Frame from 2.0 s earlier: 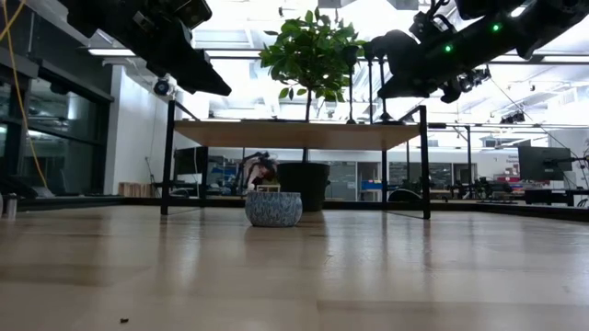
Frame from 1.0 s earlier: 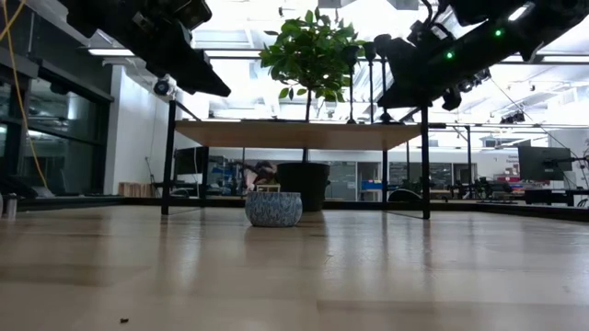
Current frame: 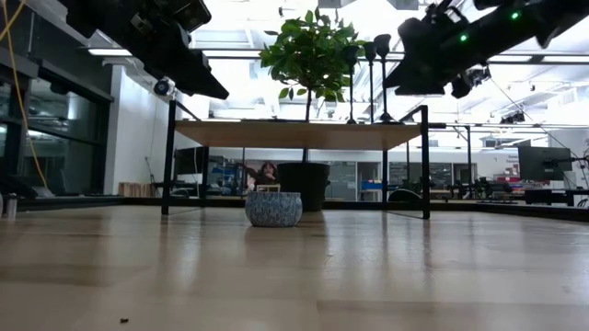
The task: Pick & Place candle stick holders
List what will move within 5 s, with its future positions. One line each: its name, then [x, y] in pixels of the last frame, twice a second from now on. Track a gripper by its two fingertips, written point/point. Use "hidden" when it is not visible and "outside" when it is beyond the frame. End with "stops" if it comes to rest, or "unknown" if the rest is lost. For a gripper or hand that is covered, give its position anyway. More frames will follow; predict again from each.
robot's right gripper: [381, 85]/[393, 92] [399, 68]/[407, 77] [432, 76]/[431, 92] [505, 115]/[492, 139] [565, 154]/[541, 181] outside/[562, 219] outside/[548, 220] outside outside outside outside

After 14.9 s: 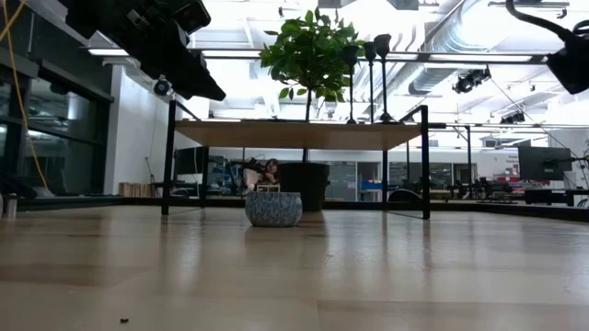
white speckled candle holder: hidden hidden [578, 159] [522, 115] [459, 93] [399, 100] [357, 114] [327, 118] [313, 105] [305, 100] [301, 101]
robot's left gripper: [223, 97]/[214, 87] [224, 96]/[215, 86] [238, 76]/[230, 64] [238, 76]/[230, 65] [236, 79]/[228, 67] [232, 57]/[213, 50] [267, 65]/[265, 61] [276, 75]/[281, 70] [276, 76]/[280, 71] [271, 68]/[276, 62] [263, 86]/[259, 89]
robot's right gripper: outside outside outside [535, 106]/[535, 106] [453, 99]/[453, 99] [396, 106]/[396, 106] [356, 122]/[356, 122] [335, 112]/[335, 112] [323, 94]/[323, 94] [313, 91]/[313, 91] [312, 96]/[312, 96]

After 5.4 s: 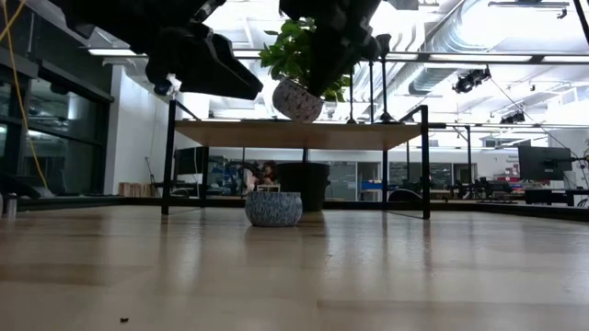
white speckled candle holder: [297, 101] [274, 92] [263, 86] [260, 84] [258, 84] [256, 84] [252, 79] stops
robot's left gripper: [262, 88]/[255, 97] [273, 74]/[263, 81] [272, 78]/[262, 84] [271, 78]/[262, 84] [271, 78]/[263, 83] [270, 81]/[262, 84] stops
robot's right gripper: [311, 98]/[311, 98] [288, 91]/[288, 91] [280, 87]/[280, 87] [271, 81]/[271, 81] [269, 80]/[269, 80] [268, 79]/[268, 79] [261, 74]/[261, 74] stops

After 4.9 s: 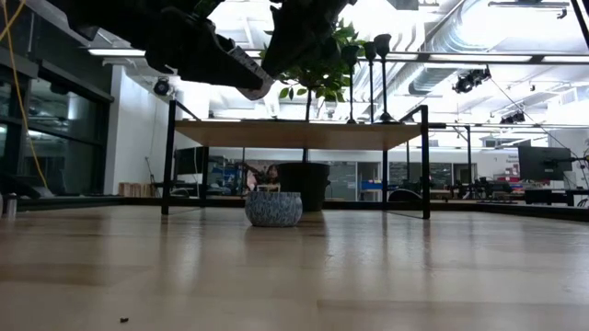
white speckled candle holder: [250, 75] [251, 76] [250, 68] [248, 59] [246, 65] [243, 81] [254, 93] [254, 105] [262, 107] [268, 107] [268, 107]
robot's left gripper: [268, 85]/[262, 87] [268, 85]/[262, 87] [264, 85]/[266, 87] [255, 67]/[271, 67] [248, 73]/[269, 70] [243, 87]/[264, 85] [259, 98]/[270, 94] [260, 111]/[267, 105] [272, 113]/[280, 108] [269, 112]/[281, 107] [264, 109]/[283, 109]
robot's right gripper: [261, 75]/[261, 75] [261, 75]/[267, 79] [298, 61]/[307, 67] [320, 48]/[330, 52] [321, 37]/[332, 41] stops

